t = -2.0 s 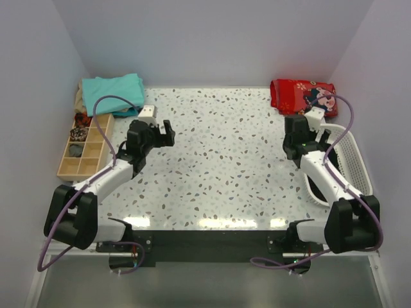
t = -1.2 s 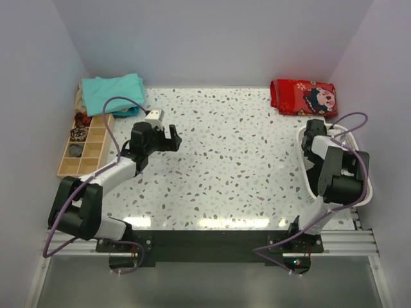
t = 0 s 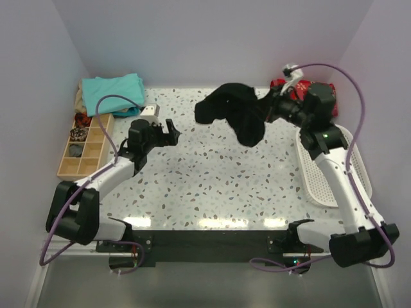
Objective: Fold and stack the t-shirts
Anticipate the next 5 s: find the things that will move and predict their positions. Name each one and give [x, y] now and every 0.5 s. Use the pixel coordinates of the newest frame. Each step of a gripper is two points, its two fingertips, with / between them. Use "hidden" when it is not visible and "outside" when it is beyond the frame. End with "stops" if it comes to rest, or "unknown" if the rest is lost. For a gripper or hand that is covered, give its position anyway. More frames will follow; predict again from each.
black t-shirt: [234, 112] [210, 148] [204, 164] stops
robot's left gripper: [159, 132]/[179, 132] [141, 125]/[163, 122] [160, 149]/[179, 149] [153, 150]/[173, 147] [138, 147]/[157, 139] [141, 149]/[160, 142] [146, 152]/[164, 145] [142, 151]/[161, 144] stops
robot's right gripper: [248, 104]/[249, 103] [241, 130]/[254, 129] [218, 158]/[228, 154] [188, 173]/[198, 164] [182, 171]/[193, 162] [205, 157]/[205, 157] [266, 155]/[267, 155] [203, 156]/[215, 150] [181, 176]/[192, 166] [193, 168]/[202, 158] [200, 157]/[201, 156]

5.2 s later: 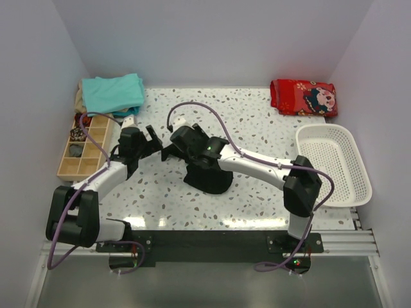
black t-shirt: [204, 164] [204, 164] [204, 164] [208, 158] [221, 145] [229, 153] [229, 153] [228, 151] [225, 144] [215, 140] [199, 158]
robot's left gripper: [142, 149]/[161, 142] [143, 149]/[161, 142] [143, 150]/[162, 143] [144, 151]/[162, 143] [148, 151]/[165, 144] [160, 142]/[177, 137] [173, 142]/[189, 138] [185, 139]/[185, 139] [181, 111]/[181, 111] [154, 92]/[154, 92] [108, 97]/[108, 97]
robot's right gripper: [193, 150]/[204, 141] [192, 154]/[204, 143] [192, 161]/[202, 152] [200, 158]/[200, 158] [253, 119]/[253, 119] [275, 147]/[275, 147] [271, 144]/[271, 144] [270, 144]/[270, 144] [273, 139]/[273, 139] [301, 124]/[301, 124] [311, 129]/[311, 129]

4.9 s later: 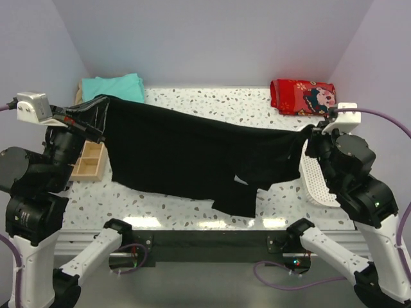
black t-shirt: [196, 156] [209, 165] [213, 174] [209, 193] [211, 183] [211, 172] [212, 160] [212, 160] [212, 160] [212, 161] [210, 163]
robot's left gripper: [107, 95]/[107, 95] [98, 116]/[98, 116] [76, 147]/[76, 147] [139, 114]/[139, 114] [159, 126]/[159, 126] [157, 116]/[157, 116] [154, 110]/[164, 109] [158, 117]/[168, 116] [165, 124]/[173, 123] [170, 134]/[176, 133] [164, 139]/[169, 138]
robot's right gripper: [311, 127]/[311, 127] [324, 132]/[324, 132] [359, 136]/[359, 136] [293, 124]/[293, 124] [266, 128]/[266, 128] [275, 114]/[275, 114] [265, 107]/[282, 108] [259, 124]/[272, 125] [260, 135]/[270, 137] [266, 126]/[279, 129] [268, 139]/[276, 141]

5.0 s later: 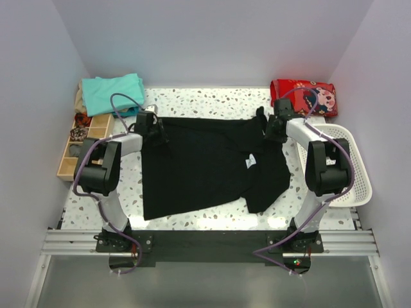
robot's right gripper: [268, 139]/[276, 141] [265, 132]/[272, 134] [256, 118]/[265, 120] [266, 119]/[274, 120] [280, 124]/[287, 125] [275, 120]/[285, 122] [253, 126]/[261, 129] [252, 135]/[259, 138] [253, 140]/[258, 142] [256, 142]/[256, 142] [256, 144]/[261, 146]

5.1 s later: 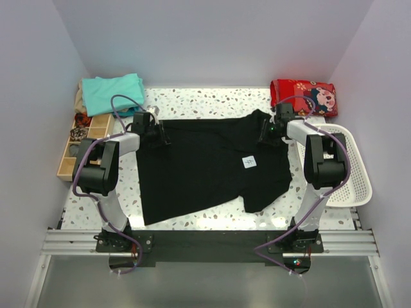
robot's left gripper: [166, 143]/[170, 142] [166, 143]/[171, 142] [160, 136]/[169, 134] [154, 132]/[163, 130] [151, 134]/[161, 132] [145, 133]/[155, 130] [136, 131]/[150, 126] [140, 121]/[144, 120] [141, 122]/[141, 122] [139, 114]/[139, 114] [139, 134]/[139, 134]
robot's right gripper: [256, 144]/[261, 146] [258, 146]/[258, 146] [259, 136]/[259, 136] [255, 139]/[258, 140] [254, 142]/[254, 142] [259, 132]/[259, 132] [258, 132]/[258, 132] [257, 136]/[257, 136] [257, 136]/[257, 136] [266, 129]/[266, 129] [284, 126]/[284, 126]

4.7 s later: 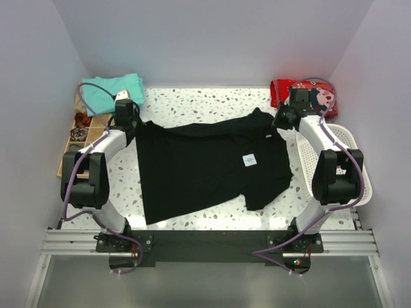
black t-shirt: [211, 166] [217, 166] [217, 166] [219, 168] [220, 169] [220, 169] [217, 163] [205, 158] stops
robot's left gripper: [139, 122]/[139, 122] [138, 134]/[138, 134] [139, 136]/[139, 136] [143, 145]/[143, 145] [136, 148]/[152, 143] [173, 133]/[182, 131] [168, 135]/[177, 133] [151, 126]/[161, 122] [175, 120]/[187, 119] [175, 133]/[190, 133] [175, 132]/[190, 131]
robot's right gripper: [273, 125]/[273, 125] [285, 124]/[285, 124] [285, 122]/[285, 122] [289, 141]/[289, 141] [287, 136]/[296, 140] [262, 132]/[269, 135] [258, 132]/[264, 134] [244, 128]/[251, 129] [234, 125]/[243, 123] [235, 150]/[243, 147] [233, 145]/[240, 141]

